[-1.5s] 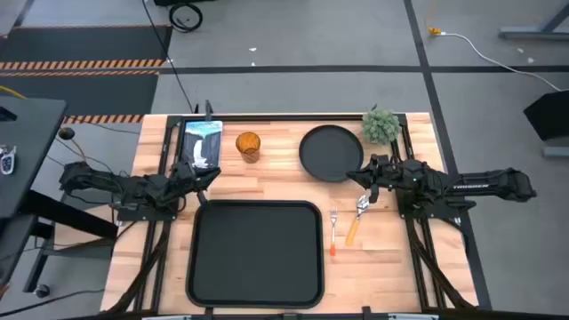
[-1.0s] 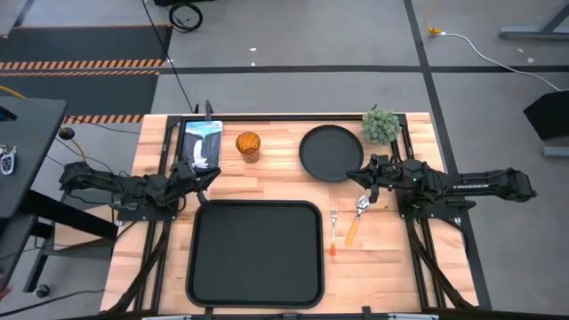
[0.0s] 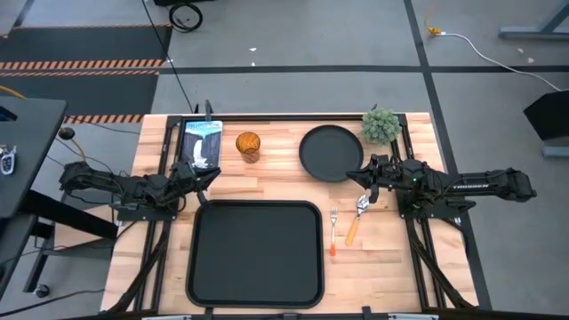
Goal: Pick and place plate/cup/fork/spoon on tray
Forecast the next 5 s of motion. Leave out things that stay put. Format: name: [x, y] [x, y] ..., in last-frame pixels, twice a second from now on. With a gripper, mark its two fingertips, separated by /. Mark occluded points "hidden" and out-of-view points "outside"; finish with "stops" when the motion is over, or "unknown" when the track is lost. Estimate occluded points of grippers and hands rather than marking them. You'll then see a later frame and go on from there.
right gripper: [347, 175]/[347, 173] [352, 167]/[352, 165] [357, 158]/[358, 156] [336, 151]/[337, 149] [302, 149]/[303, 145] [276, 152]/[279, 145] [261, 153]/[265, 144] [256, 147]/[266, 142] stops

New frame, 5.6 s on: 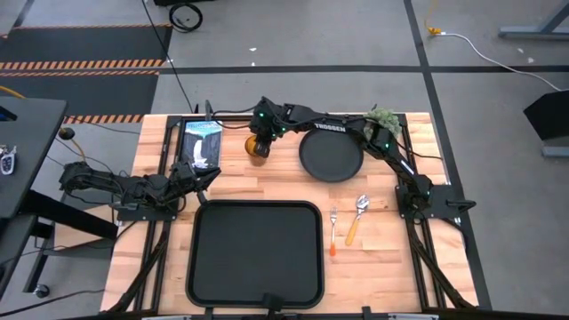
amber cup: [257, 149] [262, 165] [267, 180] [281, 206] [296, 213] [303, 213] stops
right gripper: [261, 149]/[266, 148] [266, 164]/[271, 162] [271, 178]/[276, 176] [286, 204]/[290, 202] [302, 212]/[307, 210] [309, 214]/[314, 212] [310, 214]/[318, 212] [313, 209]/[325, 206] [327, 197]/[338, 195] [341, 187]/[347, 182] [342, 184]/[342, 175]

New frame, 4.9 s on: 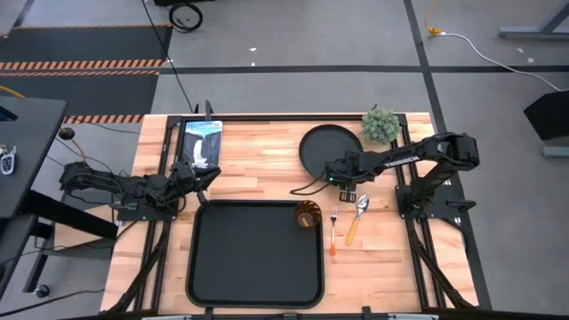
round black plate: [331, 153] [342, 149] [310, 167] [279, 184] [261, 210] [252, 242] [262, 254] [270, 264] stops
right gripper: [341, 185]/[342, 175] [342, 179]/[342, 174] [319, 199]/[320, 195] [296, 219]/[298, 215] [281, 240]/[284, 236] [272, 261]/[275, 258] [275, 276]/[278, 272] [279, 283]/[283, 277] [264, 278]/[275, 268] [264, 272]/[273, 258] [262, 273]/[270, 255]

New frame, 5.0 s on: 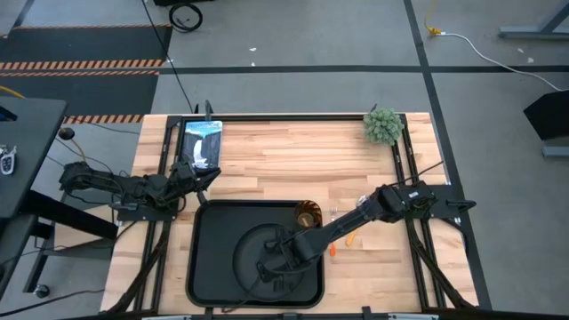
orange-handled fork: [333, 231] [333, 231] [333, 231] [333, 231] [333, 231] [333, 231] [337, 232] [343, 234] [348, 237] hidden hidden
left gripper: [220, 170]/[220, 168] [220, 170]/[220, 168] [220, 170]/[220, 168] [220, 170]/[220, 168] [220, 170]/[220, 168] [220, 170]/[220, 168] [220, 170]/[220, 168] [220, 170]/[220, 168] [220, 170]/[220, 168] [222, 179]/[221, 177] [224, 195]/[224, 192]
right gripper: [262, 273]/[270, 255] [292, 272]/[297, 252] [322, 270]/[325, 249] [324, 259]/[332, 242] [326, 248]/[339, 236] [328, 244]/[342, 233] [331, 241]/[343, 232] [336, 237]/[343, 232] [340, 235]/[344, 232] [327, 242]/[330, 239] [305, 251]/[308, 247]

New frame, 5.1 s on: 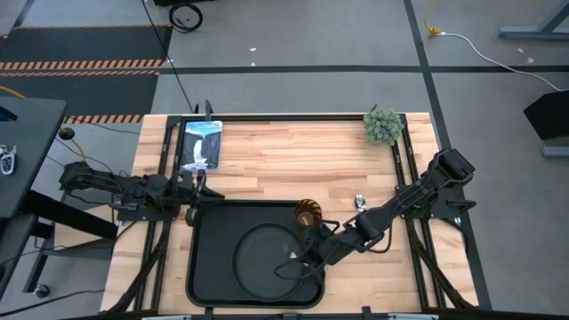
orange-handled fork: hidden [285, 242] [265, 225] [259, 226] [254, 227] [249, 227] [248, 226] [248, 226] [245, 226] [242, 236] [228, 250]
left gripper: [224, 198]/[224, 196] [221, 205]/[224, 198] [228, 216]/[229, 207] [235, 223]/[236, 212] [243, 229]/[244, 217] [249, 234]/[251, 222] [250, 231]/[250, 225] [250, 229]/[250, 226] [250, 230]/[250, 227] [249, 234]/[249, 231] [235, 236]/[236, 234]
right gripper: [300, 252]/[303, 249] [274, 231]/[276, 228] [255, 212]/[257, 208] [252, 215]/[253, 211] [249, 219]/[250, 215] [246, 221]/[247, 218] [245, 221]/[246, 218] [245, 225]/[246, 217] [248, 232]/[251, 219] [258, 235]/[263, 224] [263, 240]/[266, 228]

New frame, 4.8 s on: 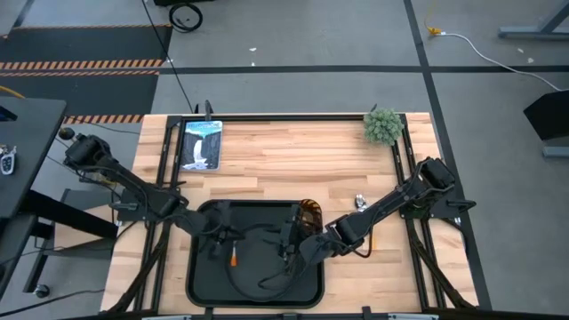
orange-handled fork: [235, 250] [218, 250] [212, 253] [209, 257] [205, 261] [209, 265] [217, 269] [223, 267] [227, 262] stops
left gripper: [243, 238]/[244, 236] [223, 234]/[224, 231] [214, 236]/[217, 235] [210, 242]/[213, 241] [206, 248]/[210, 248] [210, 253]/[213, 253] [218, 258]/[221, 258] [223, 255]/[227, 255] [226, 250]/[231, 248] [221, 252]/[230, 242] [214, 253]/[225, 240]
right gripper: [262, 240]/[266, 228] [263, 241]/[266, 228] [261, 245]/[264, 234] [261, 247]/[264, 235] [261, 249]/[264, 237] [262, 251]/[264, 239] [263, 253]/[265, 241] stops

